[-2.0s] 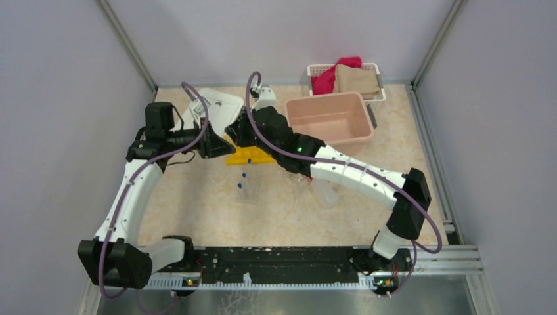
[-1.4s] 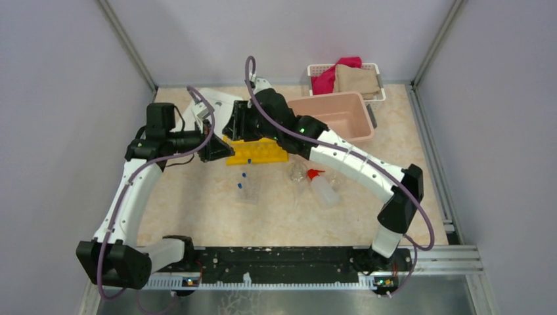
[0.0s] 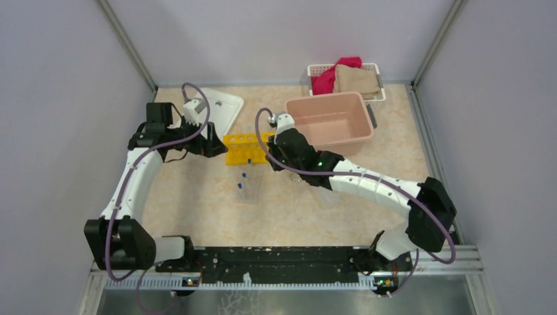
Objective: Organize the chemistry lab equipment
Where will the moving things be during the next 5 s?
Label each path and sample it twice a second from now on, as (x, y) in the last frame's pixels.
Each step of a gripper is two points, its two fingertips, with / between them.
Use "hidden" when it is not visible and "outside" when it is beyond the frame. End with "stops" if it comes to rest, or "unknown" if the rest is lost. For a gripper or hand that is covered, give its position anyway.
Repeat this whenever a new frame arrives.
robot's left gripper: (211, 143)/(228, 149) (199, 144)/(216, 146) (199, 146)/(216, 147) (200, 147)/(216, 147) (199, 146)/(215, 147) (198, 145)/(215, 146) (197, 145)/(214, 145) stops
robot's right gripper: (268, 155)/(269, 155) (255, 163)/(256, 162) (252, 164)/(253, 163) (255, 169)/(256, 168) (254, 169)/(255, 168) (254, 168)/(255, 168) (255, 172)/(256, 171) (257, 175)/(258, 174) (255, 175)/(265, 169) (276, 148)/(286, 146) (294, 165)/(305, 162)

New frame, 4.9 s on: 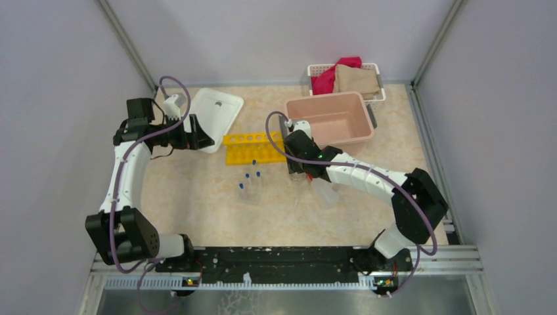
glass flask: (298, 173) (298, 173) (292, 163) (293, 130) (306, 120) (301, 126) stops
robot's right gripper: (293, 164)/(304, 161) (295, 164)/(300, 163) (295, 164)/(300, 163) (296, 108)/(302, 107) (307, 119)/(312, 119) (300, 114)/(305, 114) (296, 117)/(304, 116) (314, 99)/(333, 101) (340, 170)/(352, 171) (341, 177)/(346, 178) (345, 176)/(346, 176)

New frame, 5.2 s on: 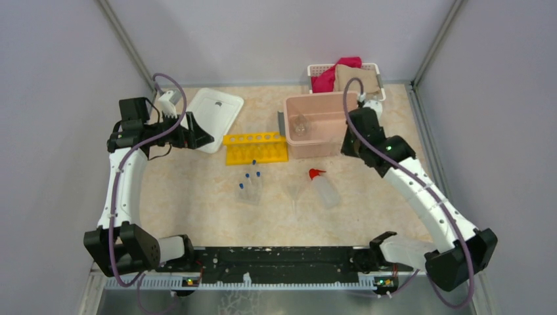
wash bottle with red cap: (324, 189) (324, 189) (324, 189) (324, 189) (324, 189) (324, 189) (323, 184) (322, 174) (320, 165) hidden hidden
robot's right gripper: (347, 145)/(348, 145) (349, 117)/(350, 117) (347, 128)/(348, 128) (350, 140)/(351, 140) (347, 136)/(360, 139) (333, 131)/(357, 136) (315, 183)/(338, 182) (315, 186)/(326, 185) (319, 171)/(326, 170) (324, 107)/(334, 105) (322, 115)/(329, 111)

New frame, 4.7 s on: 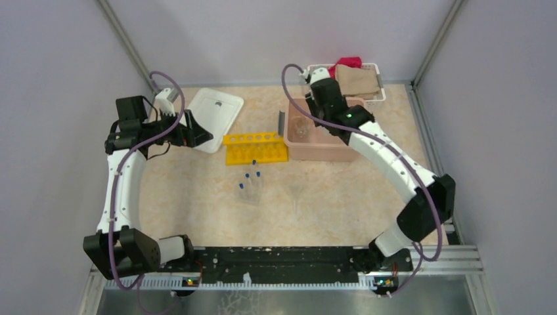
clear glass funnel: (295, 195) (295, 195) (295, 195) (295, 195) (295, 195) hidden hidden (324, 125) hidden hidden hidden
robot's left gripper: (195, 132)/(212, 135) (194, 130)/(211, 134) (194, 130)/(211, 134) (194, 130)/(211, 134) (193, 130)/(211, 134) (193, 131)/(210, 134) (193, 130)/(210, 134) (193, 131)/(210, 134) (196, 140)/(212, 141) (198, 144)/(212, 148) (185, 137)/(201, 139)
robot's right gripper: (319, 113)/(327, 110) (325, 115)/(332, 111) (318, 128)/(329, 123) (315, 123)/(335, 116) (295, 179)/(312, 174) (287, 205)/(300, 201) (296, 202)/(296, 201) (311, 134)/(312, 134) (331, 131)/(332, 131) (324, 119)/(338, 122) (321, 116)/(334, 118)

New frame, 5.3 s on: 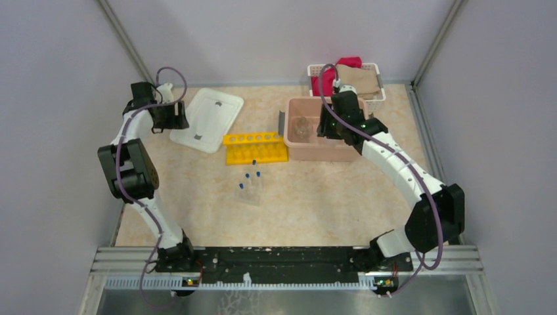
white plastic lid: (207, 120) (207, 120) (207, 120) (207, 120) (204, 118) (196, 112) (190, 90) (206, 74) (222, 81) (227, 88) (230, 90)
robot's left gripper: (173, 126)/(189, 126) (167, 131)/(181, 131) (168, 128)/(173, 128) (172, 132)/(177, 133) (175, 133)/(175, 133) (160, 118)/(160, 118) (149, 100)/(149, 100) (161, 75)/(161, 75) (174, 85)/(174, 85) (182, 91)/(182, 91) (184, 91)/(184, 91)
robot's right gripper: (319, 129)/(331, 130) (323, 126)/(332, 127) (325, 127)/(333, 128) (326, 129)/(333, 130) (324, 131)/(331, 131) (320, 131)/(326, 131) (314, 128)/(320, 128) (292, 105)/(305, 110) (296, 74)/(299, 91) (289, 71)/(290, 91) (282, 77)/(283, 98)

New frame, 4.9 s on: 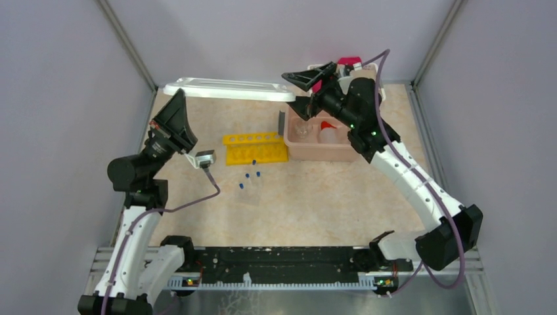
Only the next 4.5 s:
white plastic lid: (230, 90) (233, 86) (265, 75) (316, 84) (328, 111) (326, 116) (325, 117) (324, 119) stops
robot's left gripper: (183, 90)/(183, 90) (190, 95)/(190, 95) (201, 103)/(204, 100) (198, 75)/(205, 96) (201, 71)/(221, 95) (210, 87)/(229, 105) (211, 93)/(229, 110) (212, 97)/(230, 114) (219, 101)/(237, 118) (219, 101)/(236, 117)
robot's right gripper: (283, 75)/(283, 96) (278, 81)/(278, 92) (303, 63)/(302, 65) (364, 81)/(363, 84) (359, 101)/(360, 103) (356, 102)/(356, 104) (357, 108)/(359, 113) (363, 107)/(375, 119) (359, 110)/(374, 118) (358, 115)/(372, 122)

